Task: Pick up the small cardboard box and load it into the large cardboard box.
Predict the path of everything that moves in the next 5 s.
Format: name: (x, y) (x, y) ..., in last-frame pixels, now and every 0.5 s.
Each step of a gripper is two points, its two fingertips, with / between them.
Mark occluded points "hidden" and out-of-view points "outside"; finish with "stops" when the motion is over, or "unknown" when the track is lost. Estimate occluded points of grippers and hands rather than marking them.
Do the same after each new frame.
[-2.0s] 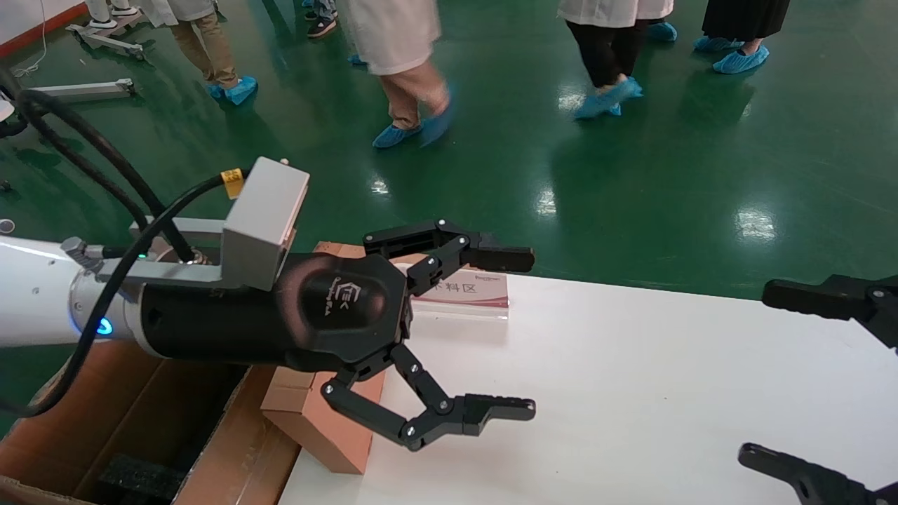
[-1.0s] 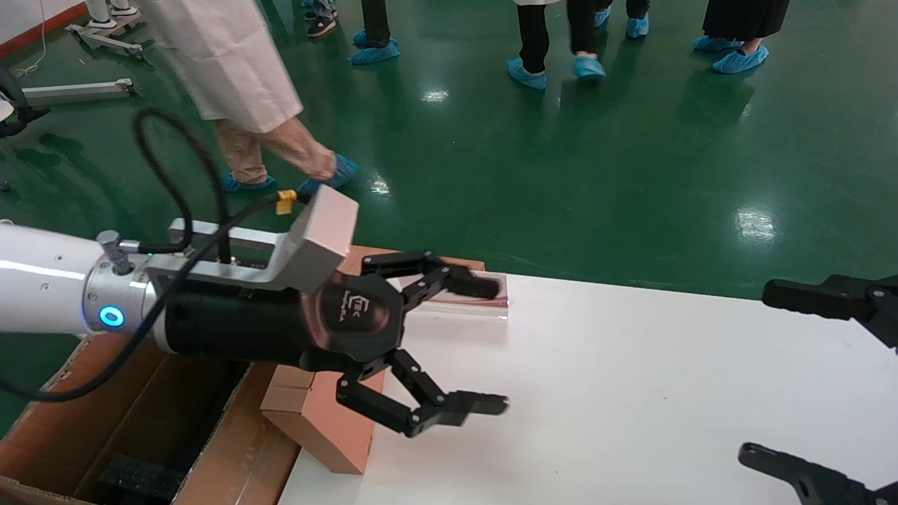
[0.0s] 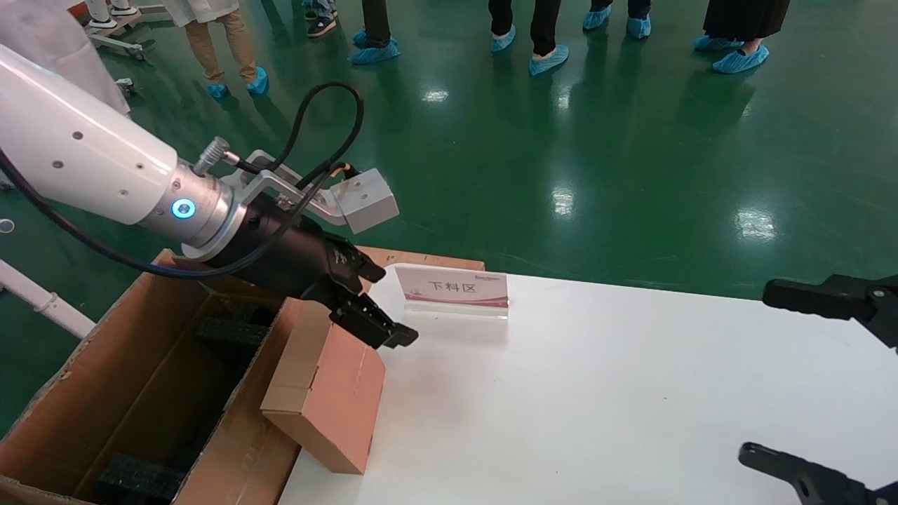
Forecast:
small cardboard box: (327, 379) (327, 379) (327, 379) (327, 379) (327, 379) (327, 378) (326, 378) (325, 372) (322, 346) (318, 298) (305, 163)
robot's left gripper: (414, 345)/(395, 290) (377, 351)/(352, 302) (341, 365)/(311, 319) (334, 374)/(299, 332) (344, 361)/(307, 324) (349, 369)/(312, 333) (348, 369)/(313, 334) (345, 366)/(320, 340) (340, 358)/(329, 347) (353, 290)/(347, 285) (331, 160)/(326, 156)
robot's right gripper: (858, 477)/(871, 322) (858, 477)/(871, 322) (858, 477)/(871, 322) (858, 477)/(871, 322) (858, 477)/(871, 322) (859, 477)/(871, 322) (855, 472)/(868, 324) (837, 445)/(848, 336) (823, 406)/(828, 360) (821, 387)/(823, 376) (822, 385)/(823, 378)

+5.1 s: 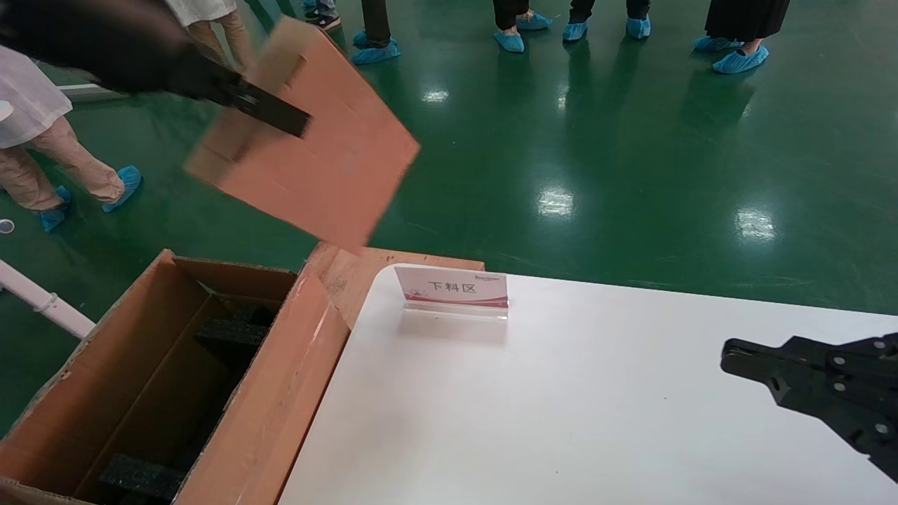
small cardboard box: (303, 136) (175, 147) (88, 267) (84, 335) (102, 341) (106, 351) (110, 360) (114, 368) (118, 374) (120, 380) (120, 386)
robot's left gripper: (314, 144)/(308, 140) (204, 150)/(199, 145) (117, 253)/(112, 249) (112, 312)/(107, 309) (128, 330)/(123, 327) (138, 346)/(134, 343) (135, 350)/(131, 347) (129, 348)/(125, 346) (133, 349)/(129, 347) (136, 353)/(132, 350) (128, 366)/(123, 364)
robot's right gripper: (822, 385)/(823, 378) (822, 393)/(824, 370) (828, 424)/(837, 347) (848, 461)/(860, 328) (858, 476)/(871, 322) stops

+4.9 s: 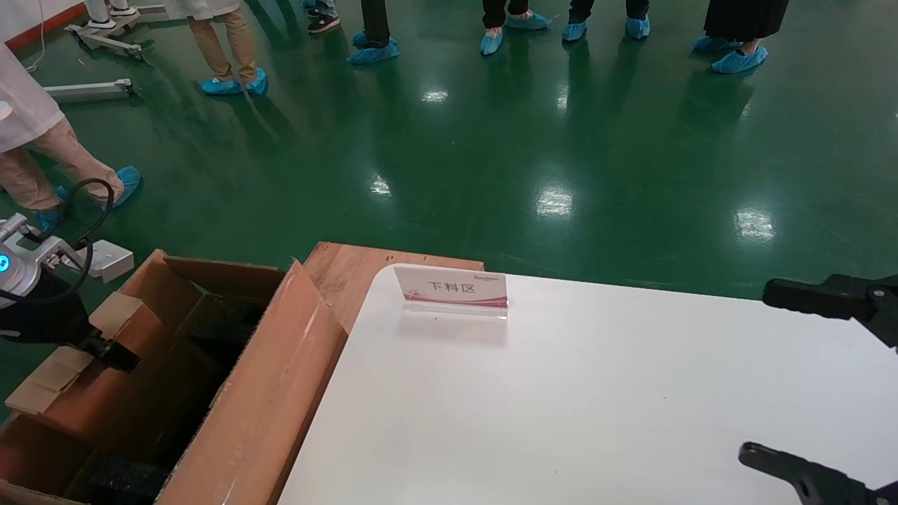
small cardboard box: (121, 386) (119, 389) (126, 391) (180, 409) (202, 417) stops
robot's left gripper: (129, 365)/(125, 362) (128, 368)/(120, 364) (136, 371)/(111, 358) (149, 369)/(109, 346) (215, 303)/(176, 276) (282, 254)/(246, 221) (345, 269)/(316, 228) (435, 309)/(417, 255) (510, 358)/(502, 281) (544, 408)/(546, 292) (529, 431)/(536, 289)

